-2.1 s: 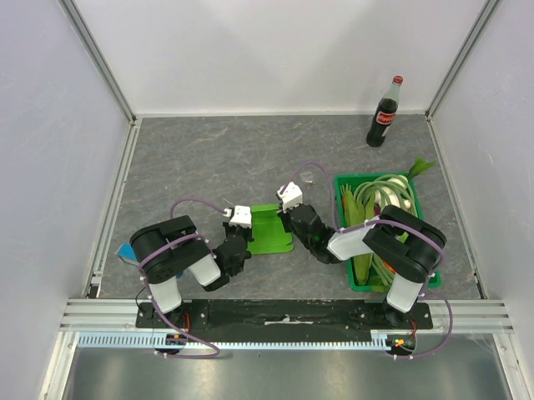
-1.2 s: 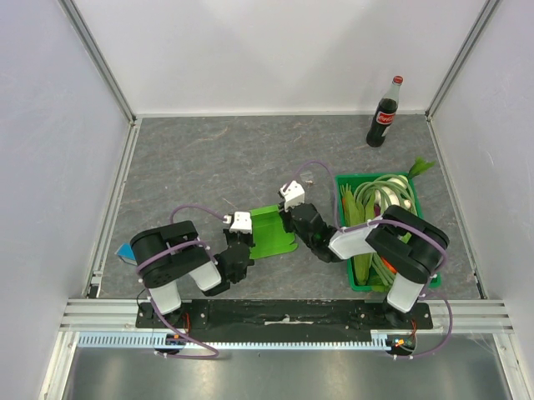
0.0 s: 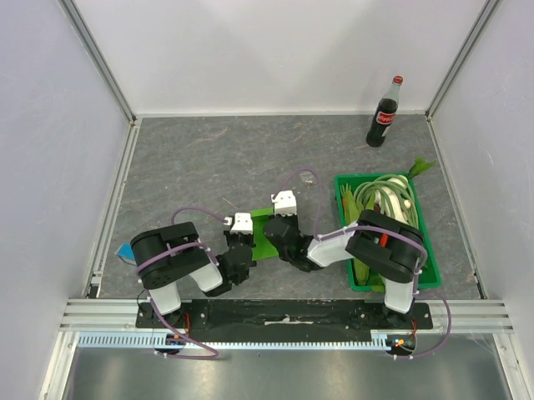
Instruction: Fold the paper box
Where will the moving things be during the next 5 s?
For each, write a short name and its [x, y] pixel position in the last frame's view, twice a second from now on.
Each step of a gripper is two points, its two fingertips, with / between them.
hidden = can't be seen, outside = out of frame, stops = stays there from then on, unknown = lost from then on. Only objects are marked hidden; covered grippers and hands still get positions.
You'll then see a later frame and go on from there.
robot's right gripper: [283, 211]/[283, 211] [284, 218]/[293, 213] [288, 226]/[296, 220] [285, 220]/[290, 216] [284, 215]/[289, 212] [283, 210]/[283, 210] [279, 211]/[279, 211] [282, 220]/[297, 214] [286, 224]/[301, 215] [279, 218]/[287, 211] [285, 219]/[295, 210]

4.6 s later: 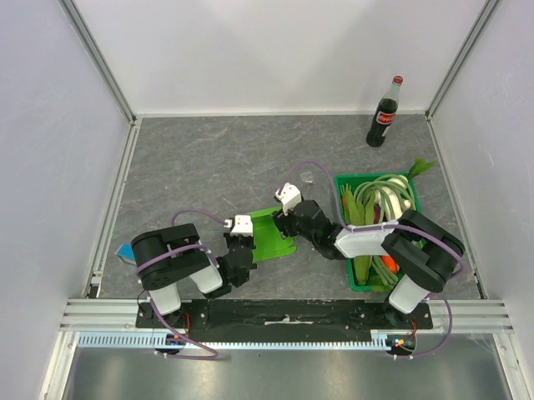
green paper box: [270, 234] [269, 234] [269, 234] [269, 232] [270, 230] [269, 229] [261, 228] [269, 233] [270, 236] [271, 236] [280, 234]
robot's right gripper: [276, 221]/[289, 210] [288, 220]/[296, 213] [287, 220]/[293, 214] [281, 217]/[287, 212] [278, 211]/[280, 209] [277, 204]/[277, 204] [270, 203]/[270, 203] [279, 210]/[286, 208] [287, 226]/[304, 217] [289, 227]/[303, 218] [291, 224]/[303, 215]

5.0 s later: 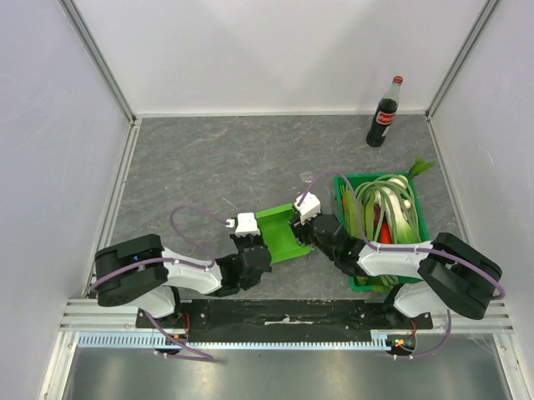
green paper box: [281, 234] [265, 239] [258, 243] [261, 240] [262, 239] [263, 240] [264, 240] [264, 240] [264, 238] stops
robot's left gripper: [253, 219]/[253, 219] [234, 230]/[234, 230] [229, 233]/[229, 233] [233, 226]/[252, 223] [246, 234]/[274, 236] [244, 227]/[269, 234] [231, 238]/[247, 241] [235, 230]/[246, 231] [239, 227]/[242, 227] [239, 222]/[239, 222] [239, 222]/[239, 222]
robot's right gripper: [291, 224]/[303, 215] [288, 238]/[303, 226] [290, 239]/[305, 227] [287, 242]/[302, 230] [293, 245]/[309, 234] [295, 242]/[310, 232] [287, 227]/[301, 217] [286, 226]/[298, 215] [279, 224]/[285, 217] [286, 223]/[297, 211] [297, 219]/[304, 213]

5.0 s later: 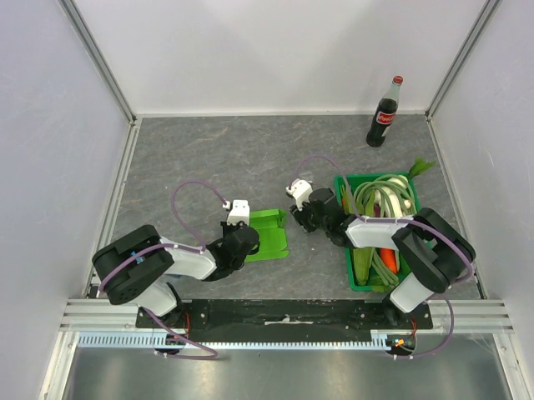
robot's right gripper: [296, 219]/[302, 213] [280, 222]/[284, 217] [275, 221]/[277, 219] [274, 216]/[276, 215] [273, 212]/[275, 211] [272, 206]/[272, 206] [270, 207]/[270, 207] [271, 211]/[274, 209] [281, 219]/[293, 213] [270, 219]/[279, 210] [269, 210]/[270, 210]

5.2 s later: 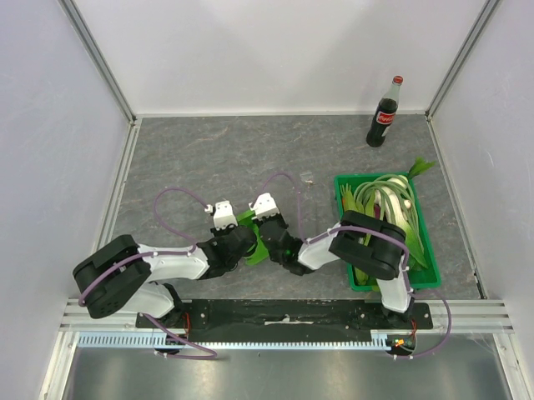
robot's left gripper: [236, 231]/[236, 231] [237, 234]/[237, 234] [236, 234]/[236, 234] [236, 233]/[236, 233] [236, 234]/[236, 234] [234, 237]/[234, 237] [238, 237]/[238, 237] [235, 234]/[235, 234] [229, 232]/[242, 231] [226, 236]/[248, 234] [220, 242]/[235, 241]
robot's right gripper: [268, 206]/[268, 206] [269, 211]/[273, 209] [276, 227]/[285, 220] [271, 222]/[276, 217] [268, 213]/[268, 213] [264, 209]/[264, 209] [262, 207]/[262, 207] [272, 219]/[290, 211] [285, 225]/[303, 216] [279, 230]/[297, 222] [269, 220]/[282, 211]

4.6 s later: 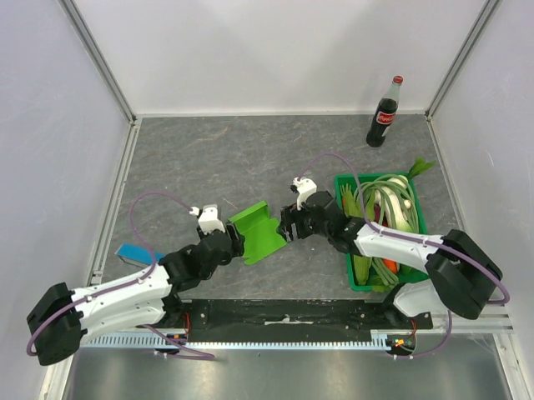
green paper box: [257, 233] [259, 230] [260, 229] [263, 227] [265, 225] [263, 226] [263, 228] [262, 228] [262, 228] [261, 228] [256, 226]
robot's left gripper: [226, 238]/[242, 237] [222, 238]/[235, 236] [227, 227]/[236, 226] [234, 217]/[239, 217] [241, 211]/[241, 211] [232, 219]/[241, 217] [227, 226]/[242, 225] [233, 219]/[245, 219] [233, 215]/[243, 216] [237, 216]/[238, 216] [235, 208]/[235, 208]
robot's right gripper: [278, 230]/[295, 221] [267, 215]/[280, 206] [268, 204]/[269, 203] [270, 204]/[270, 204] [276, 204]/[276, 204] [275, 210]/[275, 210] [276, 207]/[276, 207] [275, 207]/[275, 207] [275, 207]/[275, 207] [274, 208]/[274, 208] [272, 212]/[272, 212]

